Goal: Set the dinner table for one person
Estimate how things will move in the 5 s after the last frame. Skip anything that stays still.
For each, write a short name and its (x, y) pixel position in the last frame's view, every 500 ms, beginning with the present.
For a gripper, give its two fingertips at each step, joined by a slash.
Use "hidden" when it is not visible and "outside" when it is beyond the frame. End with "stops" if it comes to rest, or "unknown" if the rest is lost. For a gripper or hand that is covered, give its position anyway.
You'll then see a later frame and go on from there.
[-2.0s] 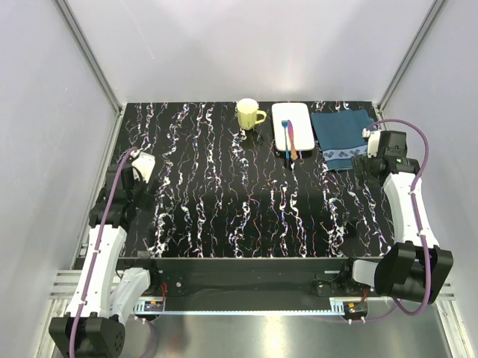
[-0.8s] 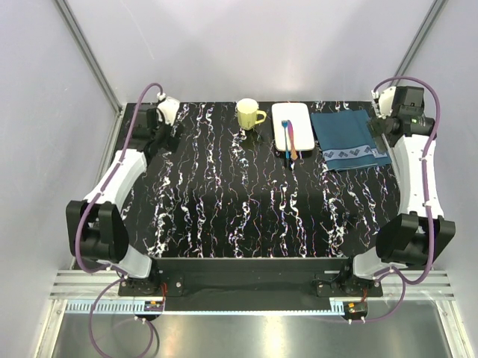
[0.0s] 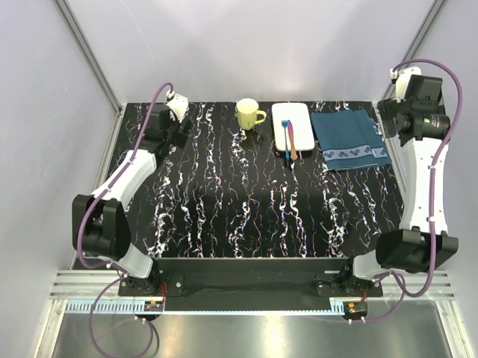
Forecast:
robot's left gripper: (154, 125)/(179, 134) (154, 127)/(179, 137) (148, 130)/(172, 143) (144, 128)/(168, 140) stops
robot's right gripper: (397, 126)/(432, 118) (361, 151)/(390, 143) (355, 148)/(381, 140) (333, 152)/(353, 142) (320, 156)/(340, 146) (319, 159)/(334, 152) (328, 153)/(332, 152) (324, 156)/(338, 149) (323, 156)/(336, 147) (325, 157)/(330, 153) (329, 157)/(329, 157)

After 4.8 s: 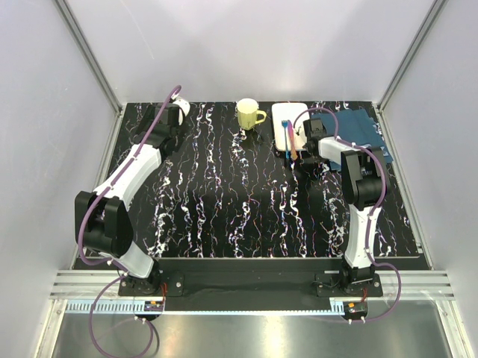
blue patterned placemat: (352, 139) (352, 139) (351, 141) (349, 148) (347, 163) (342, 170) (339, 174) (336, 174) (333, 172) (326, 172) (325, 174)
robot's left gripper: (144, 129)/(168, 140) (146, 129)/(170, 140) (147, 131)/(171, 142) (147, 129)/(170, 141) (149, 128)/(172, 141) (164, 128)/(186, 143) (209, 148)/(225, 166) (215, 157)/(236, 164) (233, 173)/(253, 172) (241, 170)/(260, 167) (245, 175)/(264, 171)
robot's right gripper: (328, 157)/(329, 157) (330, 151)/(330, 151) (341, 132)/(341, 132) (354, 156)/(354, 156) (354, 186)/(354, 186) (334, 198)/(334, 198) (315, 203)/(315, 203) (306, 195)/(306, 195) (289, 193)/(289, 193) (273, 187)/(273, 187) (264, 187)/(264, 187)

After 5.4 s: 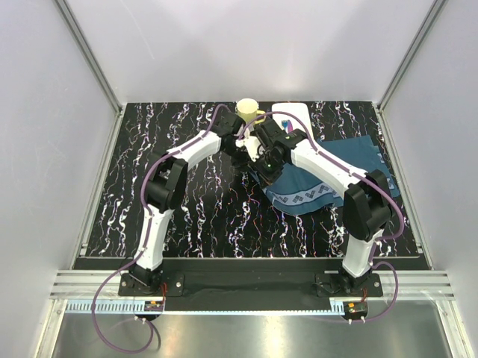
blue patterned placemat: (324, 175) (322, 176) (304, 180) (285, 185) (267, 189) (258, 188) (251, 186) stops
robot's left gripper: (256, 171)/(256, 171) (253, 170)/(253, 170) (230, 164)/(230, 164) (204, 174)/(204, 174) (193, 180)/(193, 180) (185, 174)/(185, 174) (179, 169)/(183, 171) (180, 162)/(181, 163) (183, 157)/(183, 157) (183, 151)/(183, 151) (183, 153)/(183, 153)
robot's right gripper: (262, 187)/(262, 187) (256, 197)/(268, 180) (285, 198)/(301, 182) (311, 183)/(332, 170) (320, 184)/(340, 172) (326, 167)/(347, 159) (326, 156)/(347, 150) (326, 155)/(347, 149) (333, 146)/(338, 145) (320, 142)/(321, 142) (310, 144)/(310, 144)

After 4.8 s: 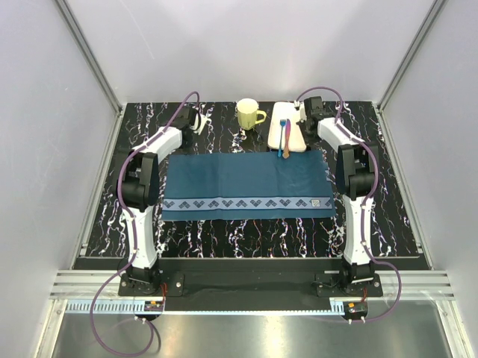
blue patterned placemat: (249, 186) (249, 186) (249, 186) (249, 186) (249, 186) (249, 188) (249, 190) (251, 196) (252, 201) stops
robot's left gripper: (183, 152)/(183, 152) (186, 155)/(186, 155) (187, 156)/(187, 156) (188, 150)/(188, 150) (189, 144)/(189, 144) (185, 154)/(185, 154) (186, 157)/(186, 157) (188, 162)/(188, 162) (188, 168)/(188, 168) (182, 164)/(187, 166) (189, 174)/(189, 174)
robot's right gripper: (310, 142)/(310, 142) (311, 144)/(311, 144) (313, 148)/(313, 148) (313, 149)/(313, 149) (313, 149)/(313, 149) (314, 151)/(314, 151) (315, 153)/(315, 153) (317, 159)/(317, 159) (318, 161)/(318, 161) (314, 159)/(328, 153) (319, 166)/(319, 166)

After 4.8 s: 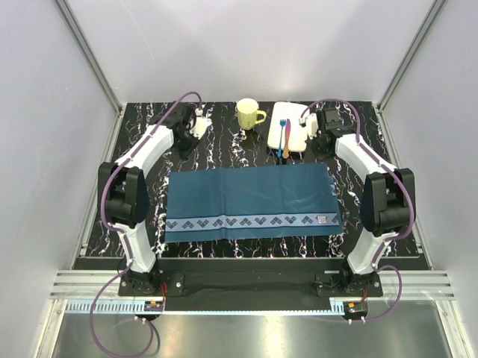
robot's left gripper: (186, 160)/(186, 160) (191, 187)/(191, 187) (194, 196)/(194, 196) (191, 202)/(191, 202) (191, 202)/(191, 202) (185, 199)/(185, 199) (184, 197)/(184, 197) (181, 184)/(181, 184) (182, 203)/(182, 203) (184, 220)/(184, 220) (184, 232)/(184, 232)
robot's right gripper: (321, 159)/(321, 159) (305, 173)/(305, 173) (296, 184)/(296, 184) (296, 188)/(296, 188) (301, 190)/(301, 190) (305, 189)/(305, 189) (307, 189)/(307, 189) (310, 185)/(310, 185) (302, 195)/(302, 195) (303, 218)/(303, 218) (306, 227)/(306, 227)

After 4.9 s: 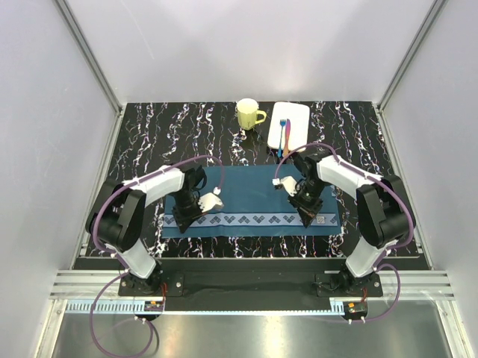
robot's left gripper: (183, 232)/(183, 232) (184, 227)/(184, 227) (183, 225)/(183, 225) (183, 225)/(183, 225) (183, 225)/(183, 225) (182, 225)/(182, 225) (179, 201)/(179, 201) (183, 171)/(193, 184) (179, 148)/(196, 163) (176, 140)/(194, 155) (172, 137)/(190, 153)
robot's right gripper: (306, 227)/(306, 227) (303, 224)/(303, 224) (303, 223)/(303, 223) (306, 225)/(306, 225) (313, 223)/(313, 223) (315, 222)/(315, 222) (314, 201)/(321, 197) (331, 145)/(345, 140) (315, 126)/(330, 123) (304, 137)/(314, 136) (301, 132)/(311, 132)

